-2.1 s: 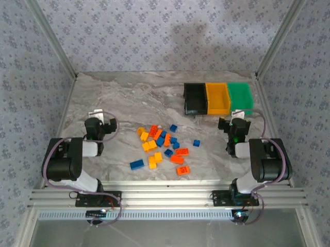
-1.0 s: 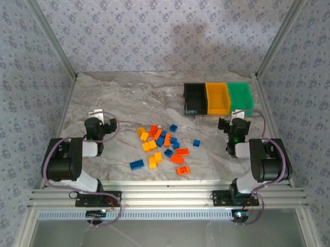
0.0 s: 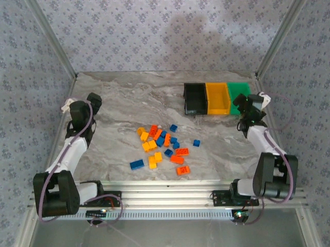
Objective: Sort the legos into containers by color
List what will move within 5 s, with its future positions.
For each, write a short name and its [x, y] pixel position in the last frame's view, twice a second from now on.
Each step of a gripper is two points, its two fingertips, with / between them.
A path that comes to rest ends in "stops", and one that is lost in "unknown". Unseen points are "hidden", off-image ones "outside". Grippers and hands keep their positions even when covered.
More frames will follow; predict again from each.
black bin: [195, 99] [194, 97] [192, 95] [174, 97] [151, 106] [142, 111] stops
yellow bin: [218, 98] [217, 98] [214, 97] [196, 99] [173, 106] [165, 109] stops
green bin: [240, 98] [239, 98] [237, 100] [218, 101] [197, 106] [189, 109] stops
robot's left gripper: [86, 111]/[94, 96] [113, 112]/[124, 101] [123, 116]/[135, 107] [124, 121]/[136, 113] [119, 128]/[131, 120] [116, 133]/[129, 125] [116, 134]/[129, 125] [117, 134]/[130, 126] [116, 142]/[129, 133] stops
robot's right gripper: [241, 98]/[256, 110] [226, 95]/[239, 103] [223, 99]/[230, 102] [208, 101]/[211, 102] [181, 109]/[184, 109] [174, 113]/[178, 113] [172, 117]/[180, 116] [177, 118]/[191, 119] [191, 136]/[204, 139] [192, 141]/[200, 143] [189, 131]/[195, 133]

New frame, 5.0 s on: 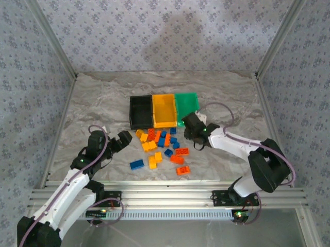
long orange brick: [183, 170] [183, 170] [183, 170] [183, 170] [183, 170] hidden hidden hidden [162, 114] stops
robot's left gripper: [117, 144]/[129, 135] [118, 145]/[129, 136] [118, 147]/[130, 137] [118, 147]/[130, 138] [118, 147]/[130, 138] [118, 148]/[131, 138] [119, 148]/[131, 138] [119, 147]/[132, 138] [122, 144]/[135, 136] [127, 156]/[142, 154] [126, 163]/[142, 161]
robot's right gripper: [189, 132]/[195, 133] [186, 104]/[192, 106] [182, 109]/[196, 113] [177, 157]/[195, 154] [175, 171]/[192, 166] [178, 171]/[189, 167] [174, 162]/[185, 158] [162, 115]/[172, 114] [157, 107]/[173, 106] [168, 124]/[185, 123] [174, 129]/[191, 129]

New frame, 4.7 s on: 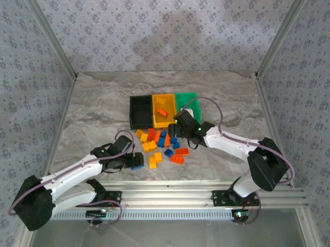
long yellow brick: [152, 162] [152, 162] [152, 162] hidden hidden hidden hidden [143, 116] stops
long blue brick: [137, 165] [137, 165] [136, 165] [131, 165] [126, 166] [121, 167] stops
robot's left gripper: [124, 163]/[140, 160] [132, 159]/[147, 159] [138, 158]/[153, 161] [147, 159]/[160, 163] [150, 161]/[158, 164] [149, 155]/[154, 156] [143, 116]/[147, 115] [138, 112]/[149, 109] [132, 126]/[147, 122] [115, 163]/[131, 156] [116, 168]/[130, 163]
robot's right gripper: [172, 129]/[189, 129] [176, 132]/[193, 133] [178, 132]/[195, 132] [181, 132]/[198, 133] [182, 131]/[199, 133] [183, 131]/[199, 132] [185, 130]/[201, 132] [185, 130]/[202, 133] [186, 137]/[203, 140] [186, 139]/[203, 142] [188, 139]/[205, 141]

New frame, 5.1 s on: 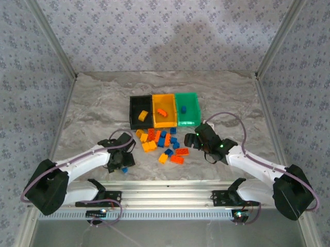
long blue brick: [123, 167] [123, 167] hidden hidden [188, 116] stops
robot's left gripper: [116, 168]/[130, 163] [124, 165]/[128, 164] [155, 128]/[159, 127] [186, 100]/[190, 100] [185, 99]/[196, 99] [169, 114]/[186, 116] [125, 149]/[142, 145] [120, 150]/[137, 145] [118, 150]/[135, 145] stops
robot's right gripper: [189, 138]/[205, 141] [190, 139]/[207, 142] [194, 138]/[211, 142] [195, 139]/[212, 144] [197, 139]/[213, 144] [189, 143]/[205, 145] [161, 153]/[173, 148] [157, 157]/[167, 150] [156, 163]/[164, 155] [158, 161]/[164, 156] [139, 118]/[146, 115]

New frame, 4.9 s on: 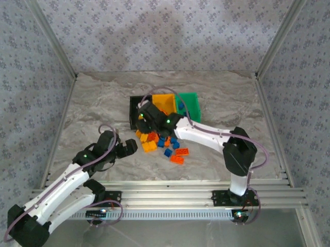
small blue brick: [168, 153] [168, 153] [168, 153] [168, 153] hidden hidden hidden hidden hidden hidden [189, 105]
robot's left gripper: [117, 150]/[134, 144] [116, 152]/[132, 146] [116, 151]/[132, 145] [116, 152]/[132, 145] [116, 152]/[132, 145] [116, 153]/[132, 146] [116, 154]/[133, 147] [117, 155]/[134, 148] [126, 145]/[142, 141] [137, 134]/[148, 135] [139, 136]/[146, 136]
robot's right gripper: [141, 125]/[148, 122] [136, 109]/[147, 106] [143, 115]/[157, 112] [159, 146]/[172, 141] [163, 154]/[173, 149] [165, 154]/[169, 152] [175, 127]/[180, 126] [181, 104]/[192, 106] [176, 112]/[191, 113] [182, 119]/[198, 121] [185, 118]/[200, 120]

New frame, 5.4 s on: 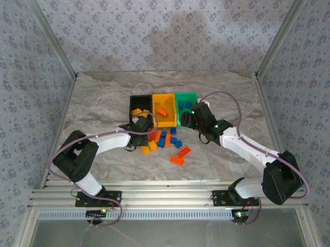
long orange brick: [184, 152] [184, 152] [184, 152] [184, 152] hidden hidden hidden hidden hidden hidden [164, 108]
robot's left gripper: [137, 139]/[142, 139] [135, 122]/[141, 121] [137, 105]/[143, 104] [136, 105]/[153, 102] [133, 135]/[150, 133] [130, 140]/[147, 137] [129, 141]/[145, 138] [126, 145]/[143, 142] [125, 148]/[142, 144] stops
robot's right gripper: [185, 118]/[200, 120] [187, 119]/[203, 122] [189, 124]/[204, 126] [183, 137]/[198, 139] [177, 152]/[192, 153] [177, 148]/[191, 152] [189, 153]/[195, 154] [171, 127]/[177, 127] [162, 110]/[167, 110] [159, 105]/[174, 105] [163, 134]/[179, 131]

